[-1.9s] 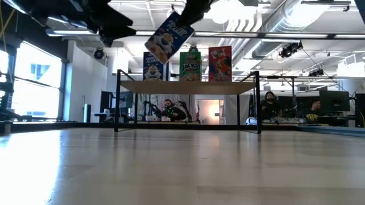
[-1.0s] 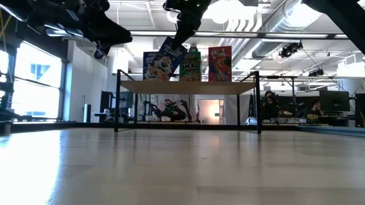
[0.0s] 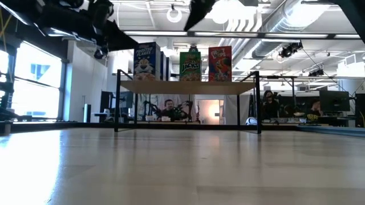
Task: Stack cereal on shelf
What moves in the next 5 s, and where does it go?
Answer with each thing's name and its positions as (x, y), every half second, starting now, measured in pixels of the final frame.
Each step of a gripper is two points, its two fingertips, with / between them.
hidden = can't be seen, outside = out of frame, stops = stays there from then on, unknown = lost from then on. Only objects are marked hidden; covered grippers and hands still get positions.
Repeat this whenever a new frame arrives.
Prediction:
robot's left gripper: (138, 46)/(138, 45) (149, 60)/(149, 60) (155, 59)/(155, 59) (123, 19)/(123, 19) outside outside outside outside outside outside outside
robot's right gripper: (185, 31)/(184, 32) (186, 47)/(186, 47) (192, 50)/(192, 50) (181, 52)/(181, 52) (179, 47)/(179, 47) (179, 46)/(179, 46) (181, 49)/(181, 49) (181, 49)/(181, 49) (182, 52)/(182, 52) (183, 54)/(183, 54) (184, 55)/(184, 55)

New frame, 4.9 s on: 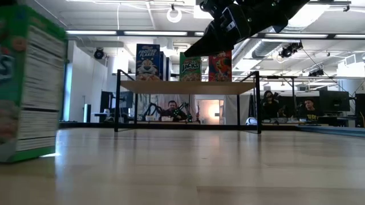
green Apple Jacks box: (18, 85) (68, 84) (68, 87) (148, 131) (159, 131) (161, 131) (161, 131) (134, 131) (108, 131) (81, 132) (42, 87)
robot's left gripper: outside (62, 110)/(62, 110) (16, 74)/(16, 74) (107, 82)/(107, 82) (119, 74)/(119, 74) (119, 113)/(119, 113) (130, 96)/(130, 96) (109, 108)/(109, 108) (77, 105)/(77, 105) (29, 105)/(29, 105) outside
robot's right gripper: (184, 55)/(184, 55) (185, 54)/(185, 56) (190, 34)/(191, 45) (187, 23)/(192, 47) (191, 67)/(200, 84) (196, 65)/(203, 82) (197, 65)/(203, 82) (199, 65)/(205, 82) (196, 69)/(206, 87) (196, 69)/(205, 85) (185, 44)/(195, 70)

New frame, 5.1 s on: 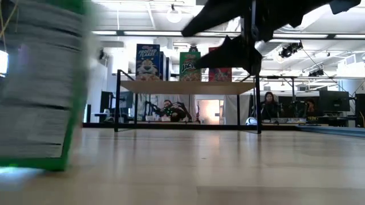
green Apple Jacks box: (37, 81) (42, 84) (41, 84) (40, 84) (48, 85) (59, 84) (89, 83) (93, 83) (95, 83) (116, 43) (158, 22)
robot's left gripper: outside (9, 103)/(9, 103) (51, 101)/(51, 101) outside (8, 82)/(8, 82) (4, 99)/(4, 99) (67, 140)/(67, 140) (69, 136)/(69, 136) (56, 115)/(56, 115) (35, 62)/(35, 62) (94, 33)/(94, 33)
robot's right gripper: (182, 38)/(193, 67) outside/(174, 40) (92, 15)/(102, 41) (78, 12)/(79, 13) (119, 38)/(119, 39) outside/(124, 28) outside/(142, 10) outside/(122, 40) (82, 25)/(119, 60) (86, 3)/(106, 31) outside

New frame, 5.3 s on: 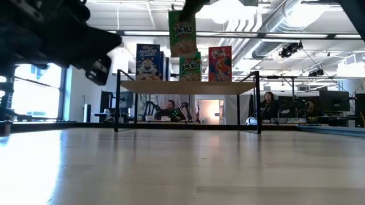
green Apple Jacks box: (182, 34) (188, 51) (186, 61) stops
robot's left gripper: (118, 38)/(118, 38) (139, 30)/(139, 30) (139, 31)/(139, 31) (138, 31)/(138, 31) (138, 31)/(138, 31) (142, 32)/(142, 32) (132, 43)/(132, 43) (124, 46)/(124, 46) (127, 43)/(127, 43) (118, 55)/(118, 55) (105, 64)/(105, 64)
robot's right gripper: (179, 18)/(179, 21) (186, 37)/(186, 41) (183, 46)/(184, 50) (184, 50)/(185, 54) (185, 49)/(186, 52) (191, 27)/(191, 29) (173, 14)/(173, 14) (167, 28)/(167, 28) (229, 33)/(229, 33) (270, 45)/(270, 45) (278, 55)/(278, 55)

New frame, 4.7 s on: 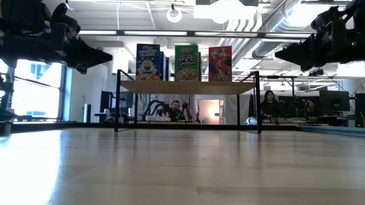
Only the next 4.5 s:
robot's left gripper: (113, 57)/(113, 57) (101, 59)/(101, 59) (102, 70)/(102, 70) (100, 52)/(100, 52) (98, 48)/(98, 48) stops

